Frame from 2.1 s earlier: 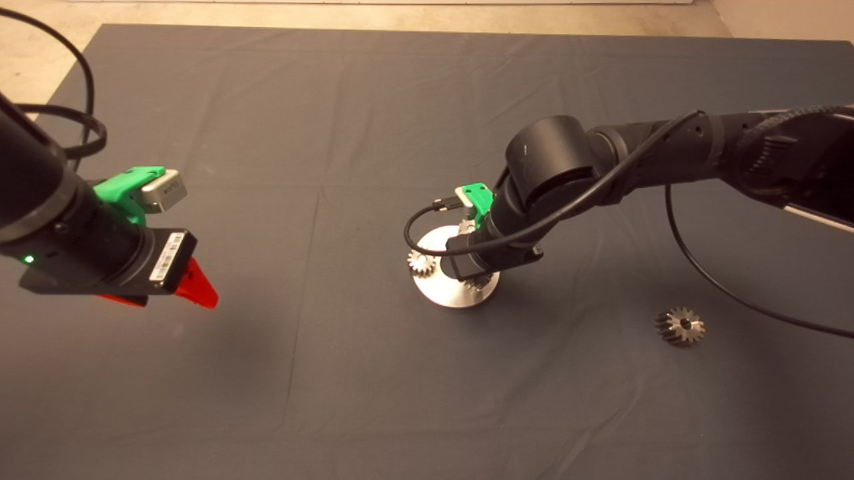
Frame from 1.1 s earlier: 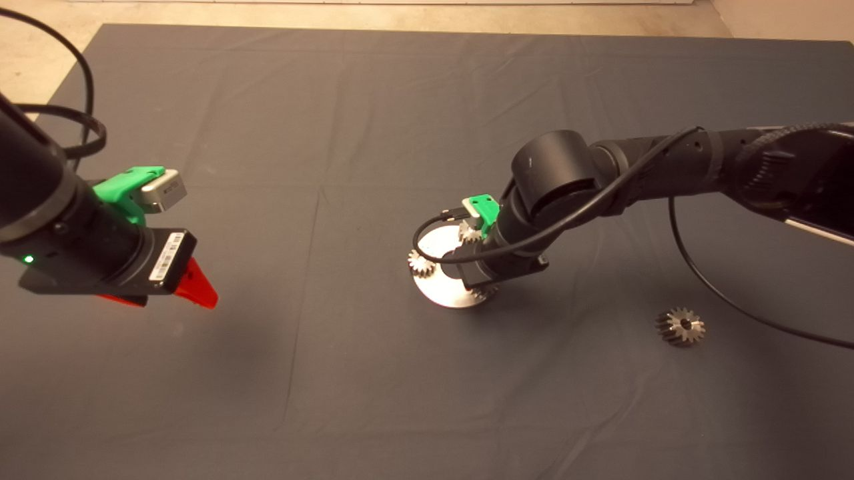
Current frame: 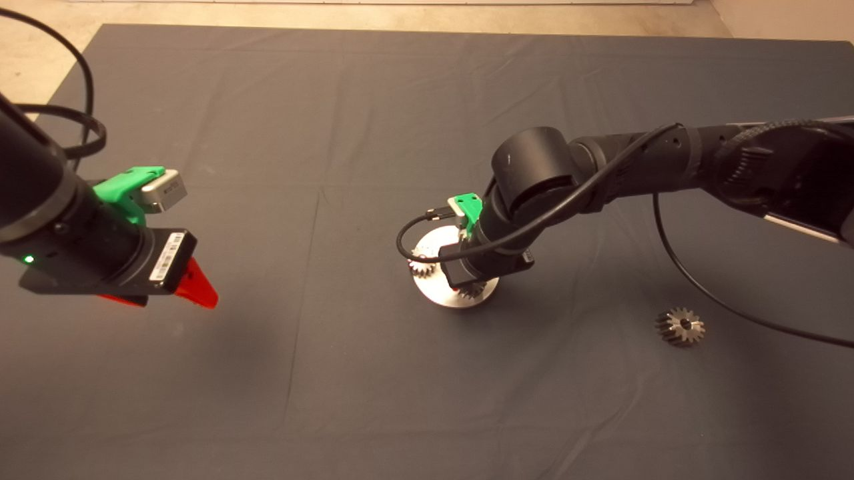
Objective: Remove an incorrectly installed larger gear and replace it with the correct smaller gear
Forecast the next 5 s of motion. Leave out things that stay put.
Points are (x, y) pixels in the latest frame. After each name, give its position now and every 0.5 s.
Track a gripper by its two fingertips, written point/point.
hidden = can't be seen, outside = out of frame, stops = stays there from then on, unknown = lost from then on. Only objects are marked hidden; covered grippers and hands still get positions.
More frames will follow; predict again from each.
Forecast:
small steel gear: (470, 284) (478, 283) (486, 282) (490, 279) (488, 270) (485, 265) (483, 270) (482, 274) (480, 287) stops
right gripper: (456, 285)/(484, 279) (464, 285)/(492, 278) (472, 284)/(500, 278) (477, 282)/(505, 275) (474, 272)/(502, 265) (472, 267)/(500, 260) (468, 272)/(496, 266) (467, 277)/(495, 270) (467, 288)/(495, 281) stops

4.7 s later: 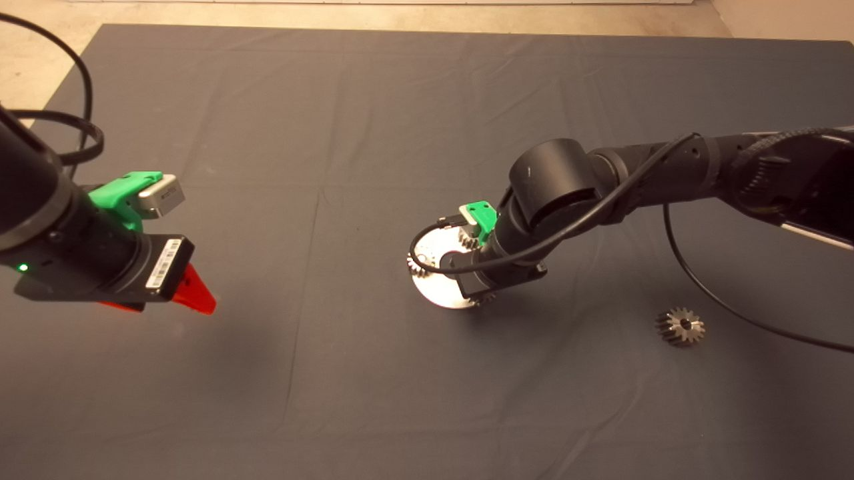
small steel gear: (482, 291) (483, 292) (482, 287) (464, 291) (458, 293) (458, 293) stops
small steel gear: (420, 264) (420, 264) (420, 263) (414, 254) stops
right gripper: (468, 293)/(496, 287) (470, 295)/(498, 288) (466, 290)/(497, 282) (449, 293)/(479, 285) (445, 295)/(473, 288) stops

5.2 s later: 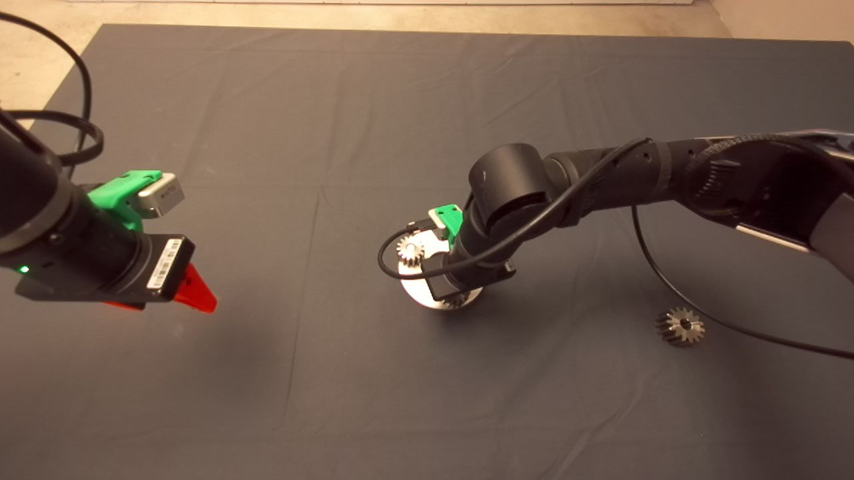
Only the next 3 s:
left gripper: (213, 311)/(141, 309) (213, 311)/(141, 309) (212, 311)/(141, 309) (204, 312)/(132, 312) (191, 323)/(119, 325) (198, 351)/(136, 350) (205, 379)/(153, 375)
right gripper: (439, 297)/(468, 291) (439, 291)/(475, 282) (444, 268)/(487, 257) (473, 203)/(523, 190) (519, 180)/(572, 167) (550, 251)/(598, 240) (580, 321)/(625, 312)

